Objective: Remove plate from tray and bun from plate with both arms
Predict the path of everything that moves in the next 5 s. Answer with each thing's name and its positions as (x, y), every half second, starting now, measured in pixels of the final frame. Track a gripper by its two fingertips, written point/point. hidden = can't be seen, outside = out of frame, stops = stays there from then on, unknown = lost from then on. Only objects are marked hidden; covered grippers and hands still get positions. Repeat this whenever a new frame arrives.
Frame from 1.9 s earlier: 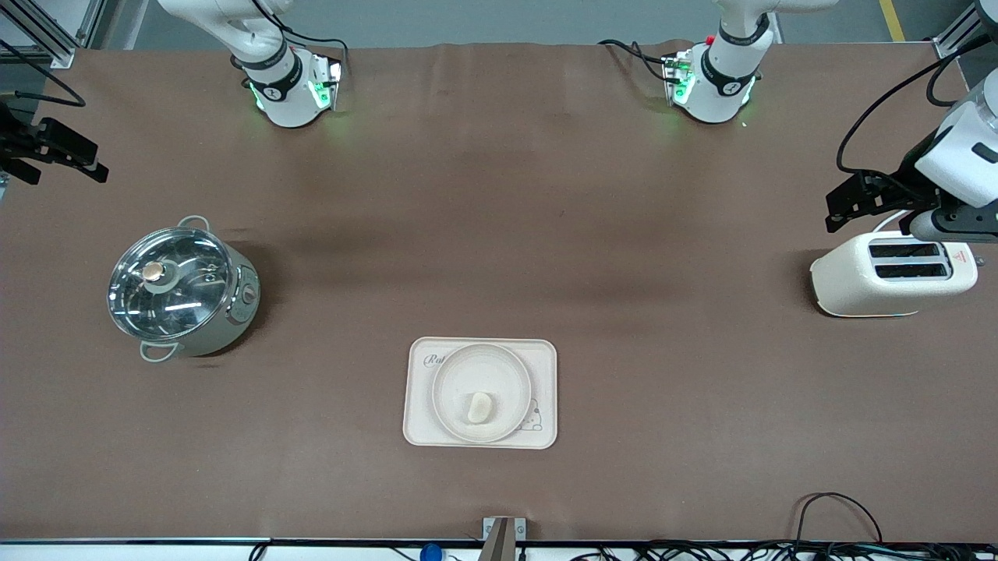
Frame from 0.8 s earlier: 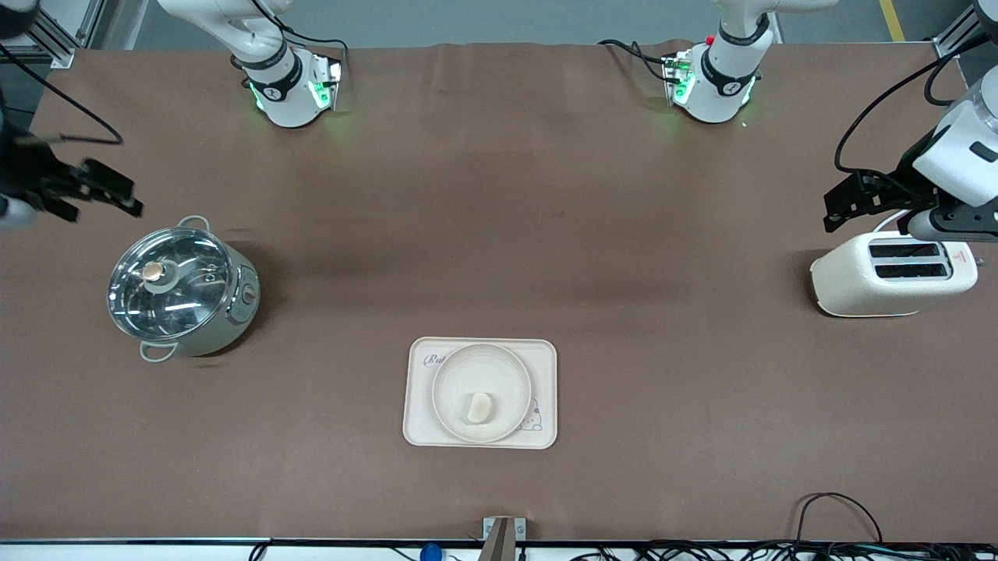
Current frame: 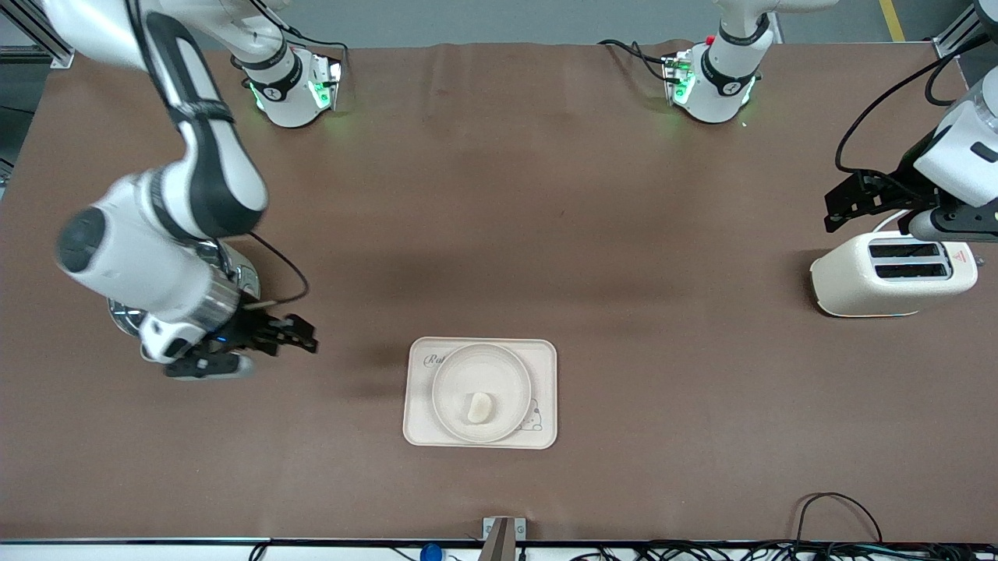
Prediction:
round cream plate: (482, 393) (482, 393) (482, 393) (482, 393) (485, 393) (489, 377) (494, 359) (494, 330) (484, 277) (496, 270) (498, 275)
small pale bun: (479, 408) (479, 408) (479, 408) (479, 408) (481, 407) (487, 391) (493, 373) (494, 344) (487, 289) (498, 283) (502, 286)
robot's right gripper: (275, 351)/(313, 348) (384, 385)/(410, 384) (414, 391)/(435, 391) (431, 388)/(447, 388) (437, 390)/(442, 390) (434, 396)/(436, 396) (443, 390)/(445, 390) (450, 326)/(451, 326) (438, 283)/(440, 282) (454, 277)/(456, 276) (454, 282)/(457, 281)

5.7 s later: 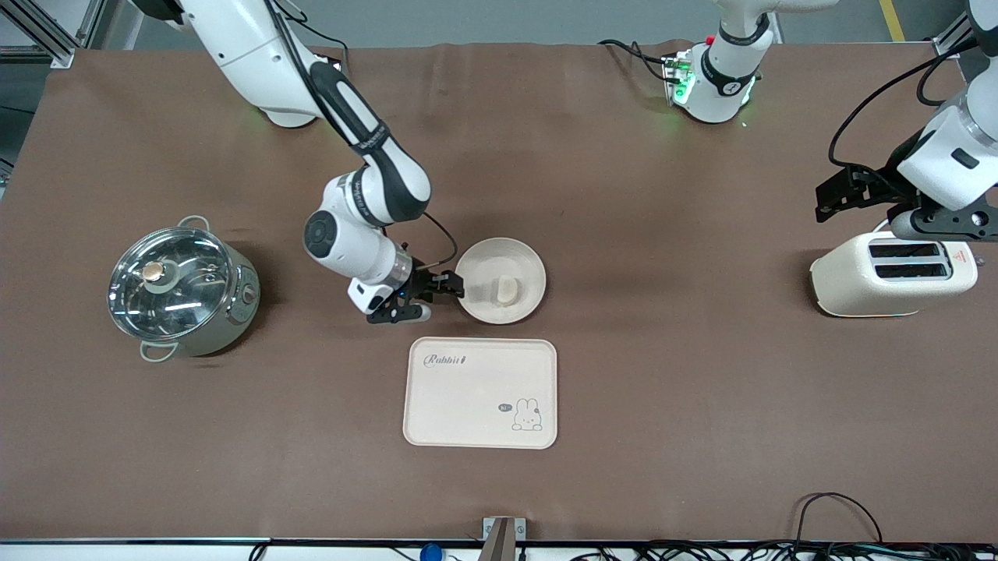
small pale bun: (507, 290) (507, 290) (507, 290) hidden hidden hidden hidden hidden (719, 340) hidden hidden
robot's left gripper: (821, 217)/(886, 219) (705, 235)/(765, 232) (534, 279)/(584, 279) (492, 302)/(534, 298) (483, 296)/(522, 290) (488, 297)/(511, 294) (530, 308)/(535, 307) (680, 337)/(684, 337) (708, 332)/(715, 333) (692, 337)/(728, 339) (707, 341)/(754, 342)
robot's right gripper: (432, 298)/(460, 294) (347, 300)/(385, 294) (186, 269)/(239, 263) (88, 225)/(150, 223) (44, 211)/(105, 213) (34, 212)/(97, 211) (19, 211)/(84, 208) (26, 211)/(91, 208) (33, 219)/(97, 215) (26, 219)/(92, 215) (24, 218)/(90, 215)

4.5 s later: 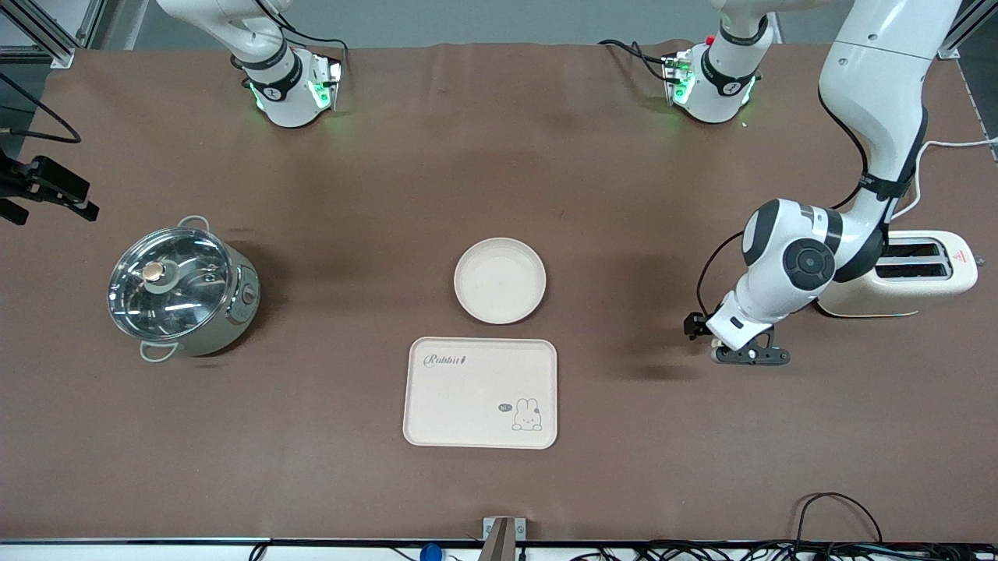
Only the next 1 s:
robot's left gripper: (692, 337)/(727, 338) (705, 340)/(752, 341) (737, 325)/(791, 325)

